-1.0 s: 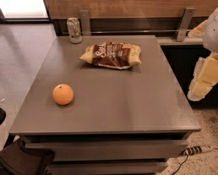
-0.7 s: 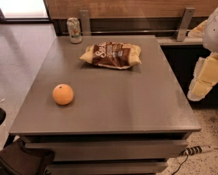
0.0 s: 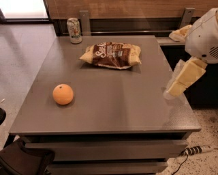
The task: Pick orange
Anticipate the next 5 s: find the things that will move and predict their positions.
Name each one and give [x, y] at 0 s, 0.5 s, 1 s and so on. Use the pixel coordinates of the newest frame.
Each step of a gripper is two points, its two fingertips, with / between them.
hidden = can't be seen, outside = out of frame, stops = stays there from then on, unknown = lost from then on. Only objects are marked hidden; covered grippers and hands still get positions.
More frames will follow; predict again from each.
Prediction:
robot gripper with yellow fingers: [167, 96]/[171, 35] [151, 100]/[157, 42] [135, 103]/[140, 46] [125, 104]/[131, 48] [122, 106]/[128, 50] [104, 108]/[110, 57] [88, 110]/[96, 63] [76, 116]/[85, 67] [65, 121]/[74, 72] [58, 123]/[66, 79] [56, 118]/[62, 84]

